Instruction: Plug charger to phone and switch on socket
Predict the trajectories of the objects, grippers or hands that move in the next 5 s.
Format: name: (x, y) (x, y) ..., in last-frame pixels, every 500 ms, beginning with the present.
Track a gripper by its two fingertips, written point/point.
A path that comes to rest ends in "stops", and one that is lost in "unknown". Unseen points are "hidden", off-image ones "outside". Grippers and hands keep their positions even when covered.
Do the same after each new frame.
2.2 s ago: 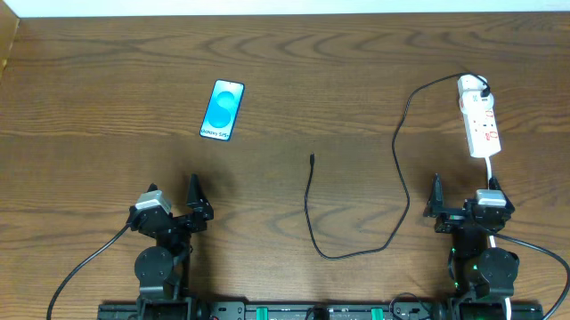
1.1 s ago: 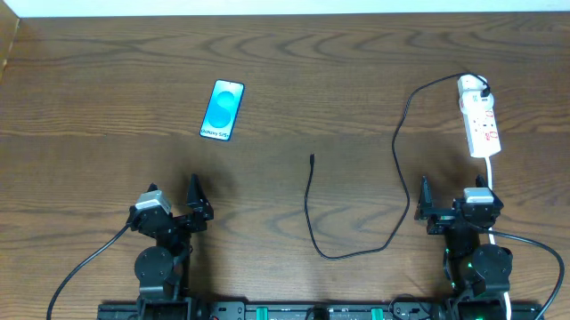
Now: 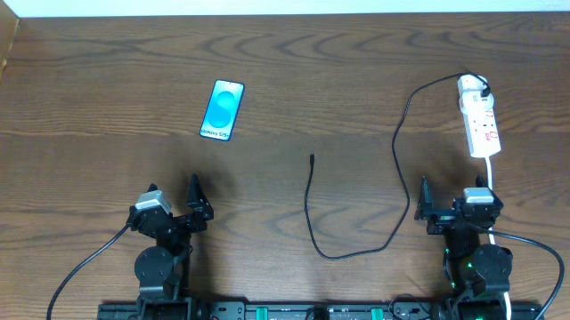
robot's left gripper: (157, 186)/(194, 176) (157, 186)/(194, 176) (157, 186)/(194, 176) (157, 186)/(194, 176) (157, 186)/(194, 176) (157, 186)/(194, 176) (153, 184)/(191, 175) (142, 163)/(185, 154) (140, 130)/(184, 122) (142, 106)/(186, 100) (160, 106)/(201, 106)

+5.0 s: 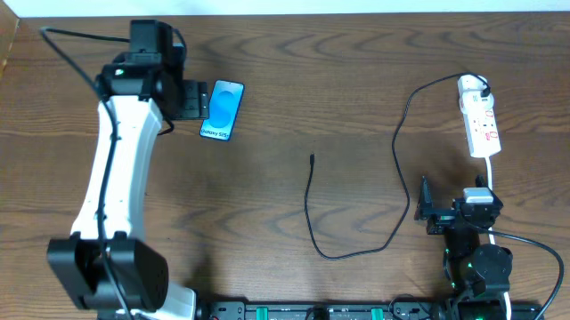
robot's left gripper: (160, 106)/(201, 106) (188, 112)/(225, 116) (195, 118)/(230, 122) (199, 111)/(239, 116) (198, 85)/(239, 90) (202, 96)/(241, 102) (205, 103)/(242, 108) (193, 100)/(231, 104) (195, 102)/(232, 106) (196, 104)/(233, 109) (201, 103)/(238, 109)

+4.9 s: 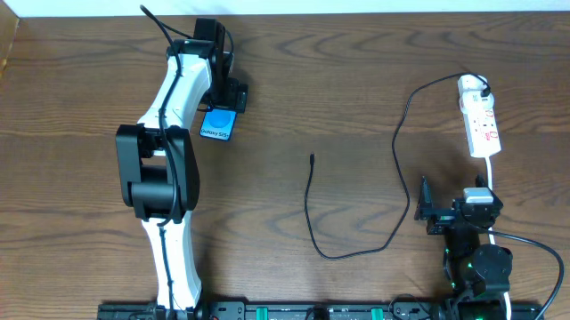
robot's left gripper: (201, 102)/(238, 108) (203, 106)/(240, 112) (206, 105)/(242, 111) (206, 105)/(242, 111) (206, 105)/(242, 111) (206, 104)/(242, 110) (206, 108)/(242, 114) (207, 110)/(243, 115) (209, 110)/(242, 116) (211, 111)/(240, 115) (211, 117)/(238, 121)

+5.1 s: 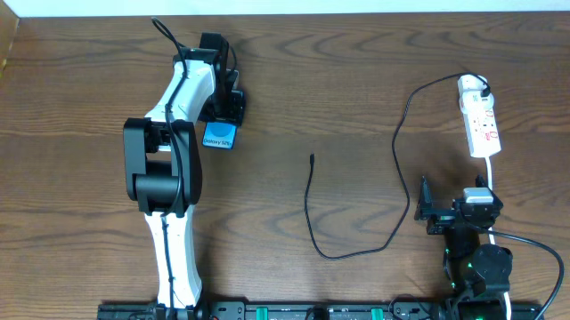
blue-screen Galaxy phone: (224, 118) (221, 129) stops
robot's left gripper: (211, 120)/(237, 124) (204, 131)/(240, 136) (206, 127)/(242, 132) (208, 125)/(244, 129) (208, 125)/(243, 130) (207, 125)/(243, 130) (209, 125)/(242, 130) stops

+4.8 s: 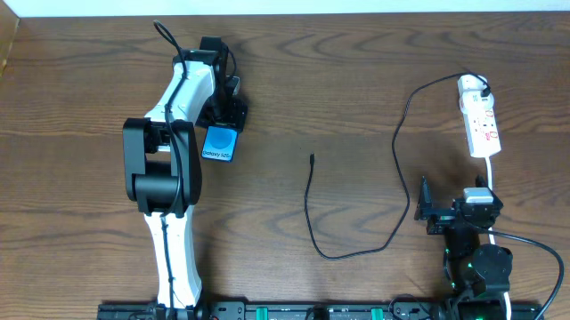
blue-screen Galaxy phone: (224, 132) (224, 132) (224, 132) (224, 132) (223, 132) (223, 133) (223, 132) (219, 128) (256, 128) (285, 114) (296, 106)
robot's left gripper: (211, 126)/(239, 131) (212, 126)/(238, 131) (212, 126)/(238, 131) (212, 126)/(238, 131) (212, 126)/(238, 131) (211, 128)/(238, 132) (211, 127)/(237, 131) (208, 123)/(235, 127) (248, 128)/(272, 121) (285, 120)/(297, 95) (293, 114)/(299, 83)

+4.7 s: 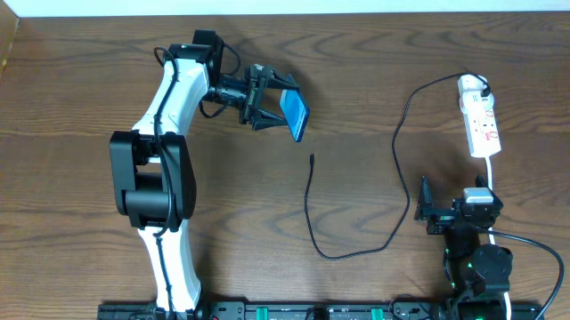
robot's left gripper: (290, 117)/(298, 89) (295, 113)/(299, 80) stops

